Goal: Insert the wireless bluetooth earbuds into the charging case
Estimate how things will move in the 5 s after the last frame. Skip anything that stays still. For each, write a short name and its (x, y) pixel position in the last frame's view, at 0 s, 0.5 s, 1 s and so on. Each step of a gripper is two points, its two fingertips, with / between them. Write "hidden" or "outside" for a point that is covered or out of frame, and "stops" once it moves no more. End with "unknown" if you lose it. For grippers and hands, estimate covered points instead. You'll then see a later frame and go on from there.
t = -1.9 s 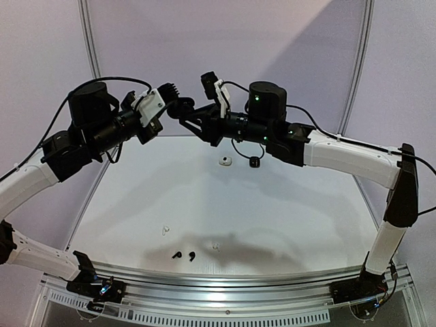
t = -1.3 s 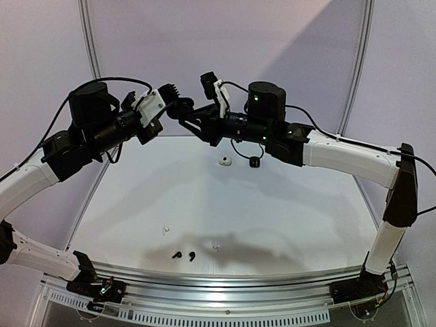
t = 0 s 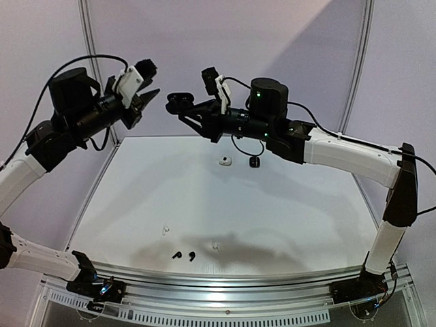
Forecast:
black oval charging case: (180, 104) (171, 109) (167, 116) (166, 124) (202, 121) (269, 153) (277, 179) stops
robot's left gripper: (150, 82)/(157, 91) (163, 101)/(169, 108) (169, 99)/(171, 105) (166, 102)/(168, 110) (142, 86)/(157, 100) (132, 111)/(152, 124) (128, 110)/(148, 123) (129, 115)/(150, 129) (130, 116)/(151, 130) (133, 116)/(153, 129) (133, 114)/(153, 128)
robot's right gripper: (180, 116)/(184, 112) (174, 123)/(176, 118) (171, 131)/(172, 125) (170, 135)/(172, 130) (202, 124)/(205, 123) (274, 167)/(278, 170) (277, 180)/(283, 185) (283, 164)/(300, 171) (255, 140)/(274, 144) (248, 160)/(265, 162) (248, 159)/(258, 159)

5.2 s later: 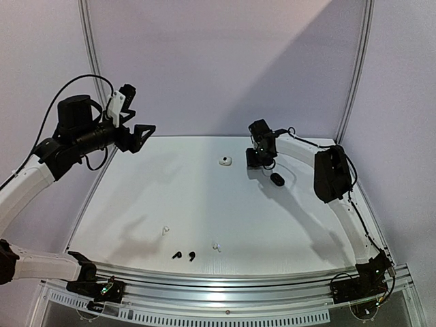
glossy black charging case: (255, 162) (254, 163) (232, 124) hidden hidden hidden hidden (166, 124) (166, 129) (167, 134) (167, 136)
robot's left gripper: (134, 113)/(154, 127) (134, 112)/(154, 127) (150, 119)/(160, 133) (158, 110)/(158, 124) (165, 117)/(165, 124) (166, 118)/(166, 122) (163, 120)/(163, 125) (158, 123)/(158, 132) (160, 130)/(160, 140) (159, 133)/(159, 144) (159, 137)/(159, 147)
robot's right gripper: (248, 163)/(259, 163) (247, 165)/(257, 164) (228, 133)/(238, 124) (182, 120)/(188, 102) (172, 126)/(176, 107) (171, 127)/(174, 107) (167, 139)/(176, 98) (173, 135)/(182, 98) (169, 137)/(178, 103) (172, 138)/(182, 106) (174, 129)/(187, 100)

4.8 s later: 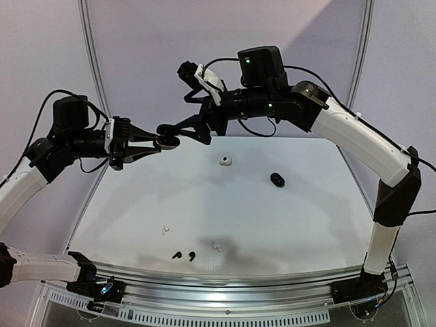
glossy black charging case: (168, 138) (162, 133) (150, 128) (136, 142) (122, 157) (115, 171) (113, 173) (110, 168) stops
robot's left gripper: (160, 139)/(159, 149) (158, 140)/(158, 148) (145, 132)/(148, 138) (130, 148)/(135, 152) (118, 166)/(123, 170) (108, 177)/(112, 184) (112, 180)/(117, 186) (107, 175)/(112, 180) stops
robot's right gripper: (175, 129)/(187, 99) (176, 118)/(188, 94) (200, 86)/(216, 85) (205, 162)/(224, 162) (193, 220)/(213, 218) (187, 233)/(204, 232) (184, 240)/(199, 240) (185, 249)/(198, 249) (188, 252)/(198, 253) (191, 254)/(199, 254) (193, 255)/(198, 254)

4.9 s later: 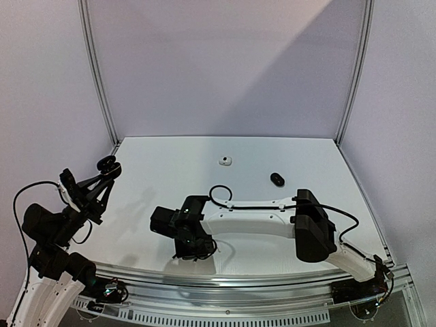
glossy black charging case: (109, 168) (109, 168) (111, 163) (114, 155) (109, 144) (114, 156) (112, 158) stops
robot's left gripper: (107, 175)/(113, 180) (108, 175)/(113, 180) (106, 173)/(111, 179) (111, 163)/(115, 169) (104, 148)/(109, 152) (113, 161)/(117, 168) (111, 163)/(116, 170) stops
robot's right gripper: (193, 255)/(198, 254) (195, 250)/(200, 249) (169, 149)/(175, 147) (128, 101)/(134, 96) (117, 102)/(123, 98) (104, 130)/(108, 125) (107, 139)/(111, 134) (110, 149)/(114, 144) (110, 146)/(114, 141) (111, 143)/(115, 137) (112, 146)/(116, 141)

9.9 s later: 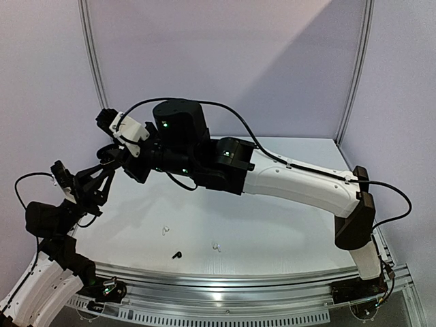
glossy black charging case: (109, 157) (108, 155) (106, 152) (102, 150) (103, 152) stops
black earbud: (177, 255) (177, 255) (177, 255) (177, 255) (177, 255) (177, 255) hidden hidden (187, 255) stops
robot's left gripper: (109, 163)/(112, 170) (108, 161)/(111, 167) (105, 158)/(109, 163) (101, 157)/(106, 160) (102, 159)/(106, 163) stops
robot's right gripper: (110, 153)/(116, 142) (108, 153)/(117, 140) (110, 123)/(125, 110) (157, 165)/(172, 163) (149, 248)/(154, 246) (159, 254)/(163, 253) (171, 255)/(174, 254) (181, 256)/(184, 255) (168, 241)/(177, 238) (175, 239)/(192, 235) (180, 246)/(193, 243)

